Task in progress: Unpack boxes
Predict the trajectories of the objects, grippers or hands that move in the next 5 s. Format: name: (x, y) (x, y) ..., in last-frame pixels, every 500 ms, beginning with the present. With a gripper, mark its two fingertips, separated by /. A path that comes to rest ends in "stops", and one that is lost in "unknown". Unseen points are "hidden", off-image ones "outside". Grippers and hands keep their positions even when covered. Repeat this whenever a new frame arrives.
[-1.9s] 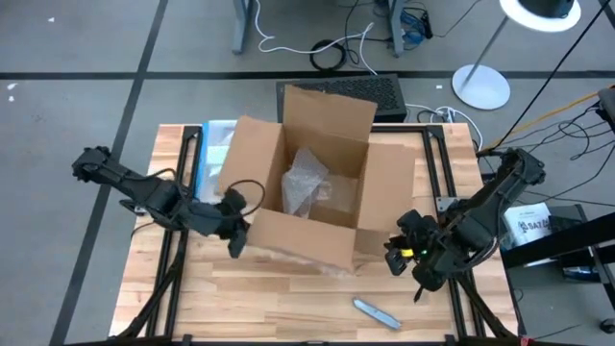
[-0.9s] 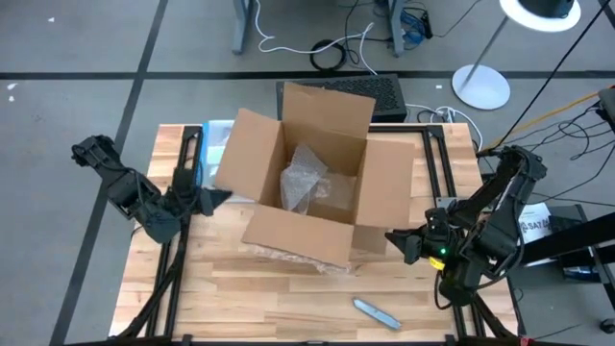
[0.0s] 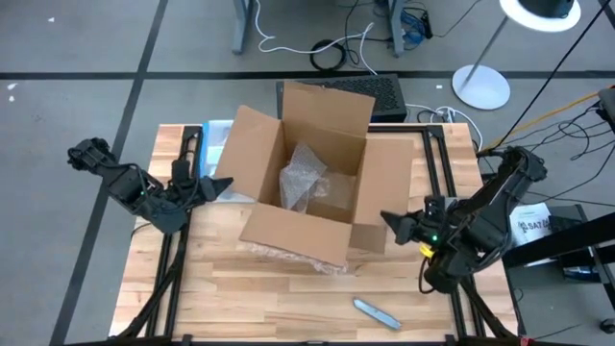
brown cardboard box: (316, 184) (333, 183) (350, 183) (360, 188) (357, 195) (355, 194) (353, 193) (353, 193) (350, 191) (345, 186) (339, 199)
robot's left gripper: (228, 181)/(234, 180) (233, 177)/(233, 177) (270, 179)/(270, 179) (283, 209)/(284, 210) (268, 219)/(275, 227) (261, 183)/(264, 195) (260, 188)/(263, 200) (261, 185)/(263, 198) (296, 166)/(299, 179) (305, 171)/(309, 185) (293, 168)/(299, 181)
robot's right gripper: (381, 211)/(389, 210) (384, 208)/(384, 208) (387, 178)/(387, 178) (351, 203)/(351, 203) (340, 211)/(340, 211) (324, 221)/(325, 220) (320, 221)/(323, 206) (361, 225)/(364, 217) (356, 214)/(356, 214) (340, 197)/(340, 197) (331, 197)/(331, 197)

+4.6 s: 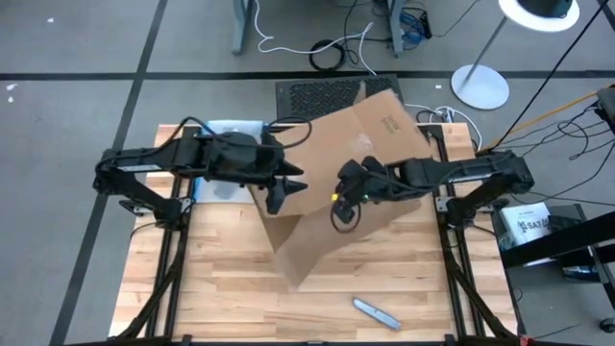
brown cardboard box: (344, 185) (338, 202) (332, 218) (325, 221) (317, 222) (323, 217) (328, 219) (321, 207) (316, 196) (317, 194) (312, 196)
robot's left gripper: (304, 173)/(307, 186) (292, 169)/(298, 182) (301, 195)/(306, 207) (288, 193)/(293, 205) (274, 183)/(278, 196) (258, 173)/(265, 186) (296, 189)/(299, 202) (306, 219)/(307, 233) (275, 177)/(276, 191) (273, 196)/(276, 209) (276, 192)/(282, 206)
robot's right gripper: (337, 195)/(337, 195) (332, 197)/(332, 197) (318, 191)/(318, 191) (359, 199)/(360, 198) (384, 222)/(392, 217) (395, 208)/(402, 205) (406, 205)/(413, 203) (378, 250)/(383, 246) (342, 259)/(345, 254) (396, 217)/(402, 214) (397, 200)/(404, 198)

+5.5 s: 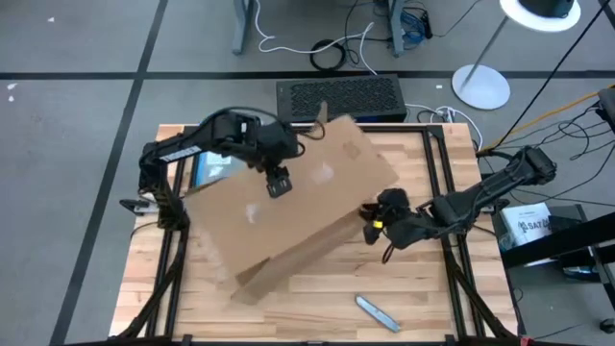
brown cardboard box: (289, 207) (279, 226) (291, 231) (299, 234) (301, 235) (306, 236) (326, 235) (329, 222) (332, 228) (333, 234) (332, 236)
robot's left gripper: (281, 163)/(286, 176) (280, 147)/(287, 158) (297, 166)/(302, 177) (317, 140)/(322, 153) (258, 153)/(264, 163) (228, 198)/(234, 205) (261, 197)/(267, 205) (261, 158)/(267, 167) (263, 140)/(269, 149) (283, 190)/(287, 201) (288, 198)/(291, 210)
robot's right gripper: (358, 210)/(363, 205) (350, 245)/(353, 240) (368, 241)/(371, 239) (361, 254)/(364, 251) (371, 265)/(372, 261) (371, 266)/(373, 262) (369, 278)/(370, 275) (359, 273)/(360, 268) (375, 270)/(377, 266) (380, 251)/(382, 248) (377, 230)/(380, 229)

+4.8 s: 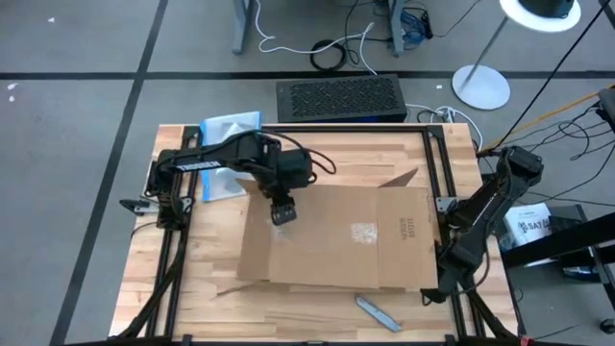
brown cardboard box: (333, 236) (330, 237) (326, 238) (321, 241) (319, 243) (318, 245) (317, 246) (315, 245) (315, 247) (313, 249) (328, 234)
clear bubble wrap: hidden hidden hidden hidden hidden hidden (398, 289) (393, 290) (394, 290) (393, 290) (410, 268)
robot's left gripper: (287, 198)/(291, 210) (288, 199)/(290, 210) (288, 199)/(290, 210) (288, 195)/(291, 206) (295, 181)/(299, 193) (299, 165)/(304, 176) (301, 151)/(306, 161) (302, 149)/(307, 158) (306, 139)/(311, 149) (300, 160)/(304, 171) (290, 195)/(291, 206)
robot's right gripper: (383, 238)/(386, 236) (364, 221)/(367, 219) (358, 208)/(362, 206) (351, 241)/(353, 237) (363, 257)/(364, 253) (380, 240)/(381, 237) (392, 234)/(392, 230) (386, 263)/(385, 260) (323, 247)/(324, 244) (330, 248)/(331, 245) (346, 226)/(346, 223)

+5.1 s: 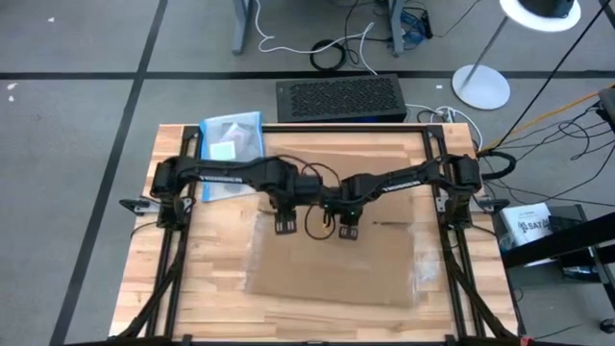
robot's left gripper: (287, 201)/(288, 213) (288, 209)/(289, 221) (273, 161)/(276, 174) (253, 158)/(254, 170) (262, 176)/(262, 188) (258, 190)/(256, 202) (255, 184)/(255, 195) (234, 187)/(232, 199) (234, 191)/(232, 204) stops
robot's right gripper: (347, 223)/(347, 220) (347, 212)/(347, 209) (373, 170)/(374, 167) (404, 165)/(403, 161) (401, 187)/(401, 184) (392, 196)/(392, 192) (393, 184)/(393, 182) (401, 205)/(400, 201) (397, 210)/(396, 206) (400, 220)/(398, 217) (400, 220)/(399, 217)

